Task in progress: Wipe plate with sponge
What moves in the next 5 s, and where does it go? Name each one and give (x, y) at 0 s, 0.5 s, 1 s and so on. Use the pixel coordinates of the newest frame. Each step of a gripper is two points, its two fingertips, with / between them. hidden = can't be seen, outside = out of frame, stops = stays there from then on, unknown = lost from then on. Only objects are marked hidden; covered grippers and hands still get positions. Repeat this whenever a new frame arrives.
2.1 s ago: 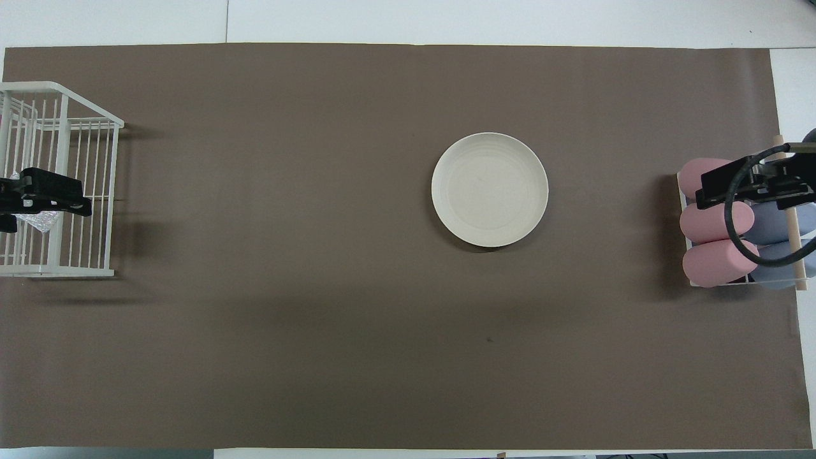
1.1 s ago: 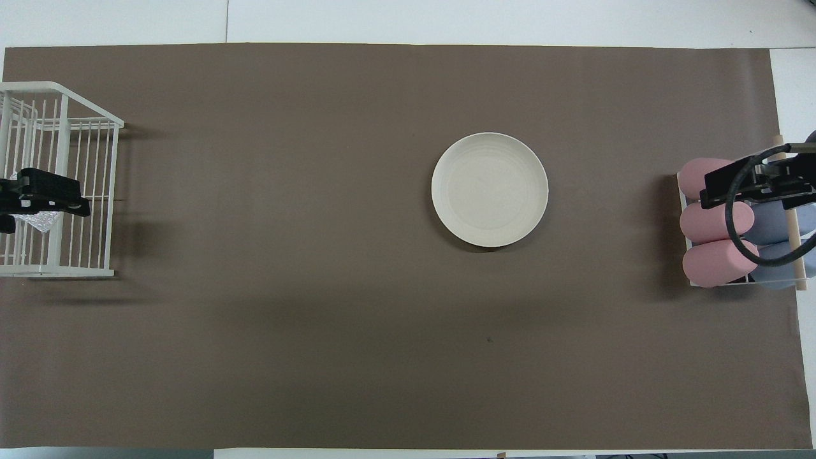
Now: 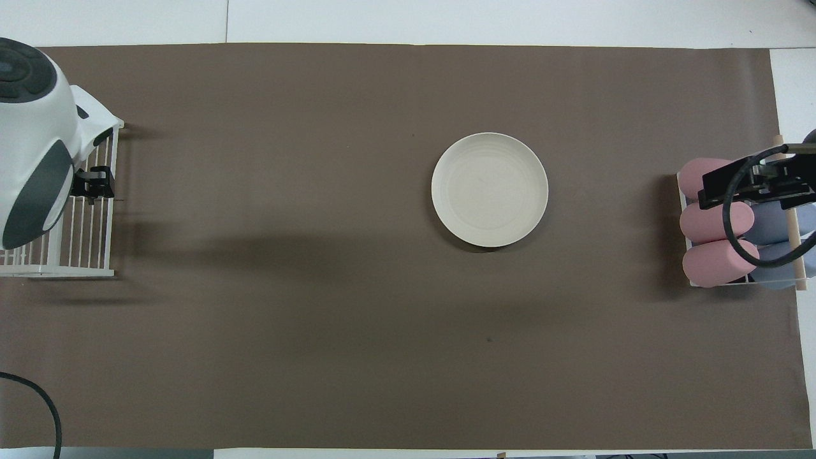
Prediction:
silver mesh sponge: hidden hidden hidden hidden hidden hidden (46, 209) (108, 208) (211, 212) (283, 261) (315, 275)
robot's left gripper: (84, 198)/(8, 197) (70, 203)/outside (66, 200)/(1, 190) (64, 200)/(6, 193) (36, 198)/(27, 197) (29, 189)/(25, 189) (46, 189)/(42, 190) (117, 177)/(114, 179) (188, 193)/(187, 196) (270, 250)/(270, 251) (299, 269)/(299, 270)
robot's right gripper: (782, 199)/(704, 199) (778, 199)/(701, 199) (763, 202)/(685, 199) (749, 208)/(671, 197) (738, 216)/(660, 198) (724, 229)/(647, 206) (696, 240)/(623, 207) (673, 250)/(605, 208) (586, 263)/(541, 197) (457, 294)/(432, 220) (372, 313)/(357, 246)

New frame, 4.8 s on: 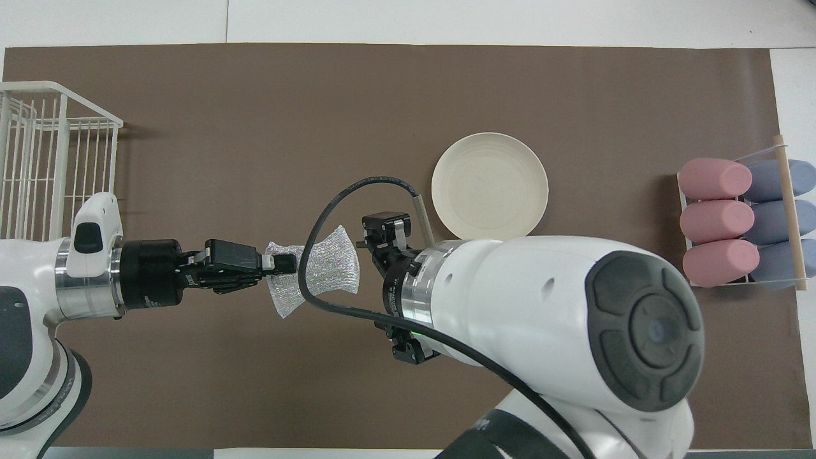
silver mesh sponge: (312, 269) (319, 287) (321, 294) (321, 300) (334, 293) (375, 271) (422, 247) (456, 225) (488, 215) (483, 218) (500, 211)
robot's left gripper: (291, 261)/(291, 262) (308, 278)/(308, 278) (309, 281)/(308, 281) (313, 287)/(313, 288) (309, 286)/(304, 296) (268, 290)/(250, 302) (213, 298)/(178, 305) (163, 283)/(115, 285) (142, 279)/(92, 282) stops
robot's right gripper: (385, 316)/(368, 245) (358, 319)/(341, 256) (353, 315)/(339, 272) (345, 295)/(343, 287) (346, 295)/(344, 288) (414, 252)/(411, 246) (460, 224)/(457, 220) (464, 219)/(461, 215) (504, 201)/(501, 197) (472, 214)/(469, 211) (509, 199)/(506, 196)

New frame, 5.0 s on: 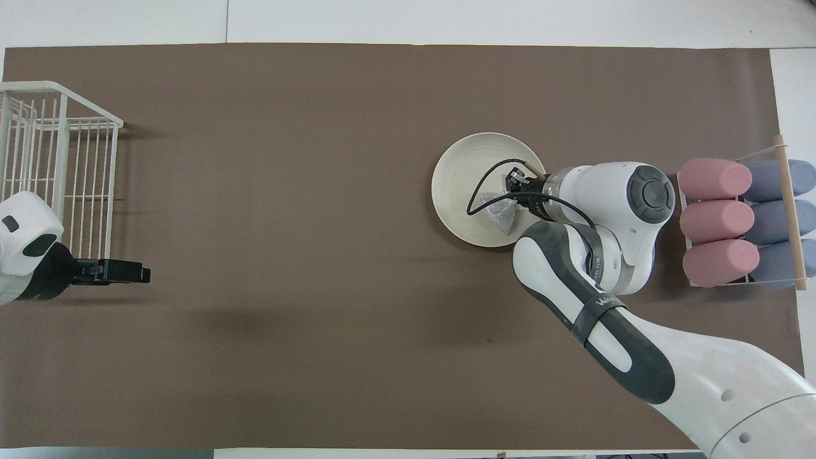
silver mesh sponge: (502, 210) (494, 213) (459, 221) (453, 208) (428, 231) (382, 263) (371, 268) (371, 268) (375, 270) (376, 263) (379, 253)
robot's left gripper: (143, 275)/(92, 278) (140, 270)/(89, 273) (140, 270)/(89, 272) (140, 264)/(89, 267) (213, 253)/(178, 269) (253, 246)/(238, 271) (314, 264)/(307, 290) (378, 262)/(365, 288) (382, 270)/(376, 286) (378, 277)/(377, 279) (371, 272)/(371, 274)
robot's right gripper: (515, 197)/(512, 194) (487, 207)/(484, 203) (469, 213)/(466, 209) (476, 194)/(472, 189) (430, 243)/(426, 236) (407, 258)/(403, 252) (405, 256)/(401, 249) (405, 255)/(401, 249) (406, 255)/(402, 248) (406, 256)/(400, 246) (442, 254)/(412, 210)

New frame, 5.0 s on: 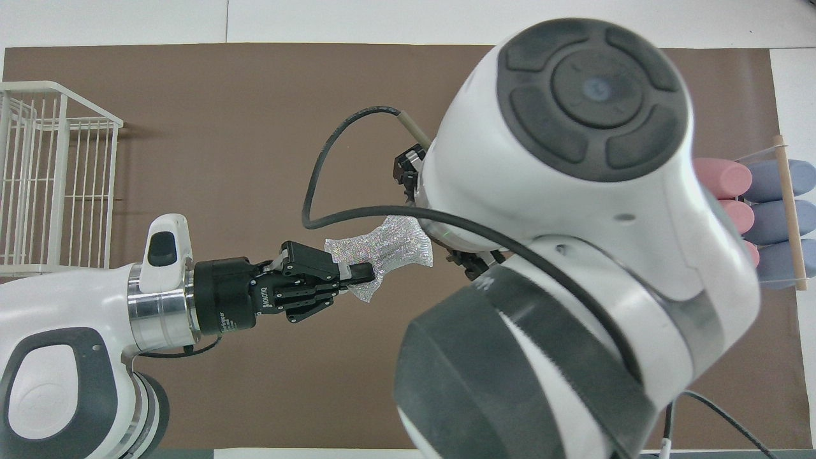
silver mesh sponge: (379, 252) (336, 242) (244, 237) (188, 239) (161, 241) hidden hidden hidden hidden hidden hidden
robot's left gripper: (369, 270)/(368, 272) (327, 260)/(326, 262) (239, 252)/(237, 254) (180, 251)/(178, 253) (118, 250)/(114, 251) (57, 229)/(53, 229) (28, 205)/(24, 204) (31, 200)/(27, 199) (36, 200)/(23, 197) (63, 203)/(3, 189) (68, 200)/outside
robot's right gripper: (451, 251)/(417, 203) (617, 202)/(550, 161) (755, 195)/(675, 184) (814, 222)/(735, 231) (815, 220)/(738, 229) outside/(740, 238) stops

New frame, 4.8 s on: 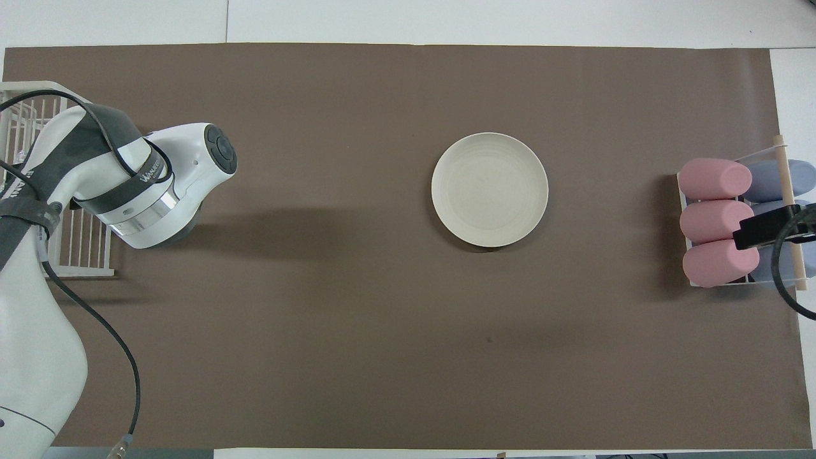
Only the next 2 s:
robot's left gripper: (70, 205)/(4, 196) (74, 192)/outside (29, 210)/outside (61, 248)/outside (70, 205)/outside

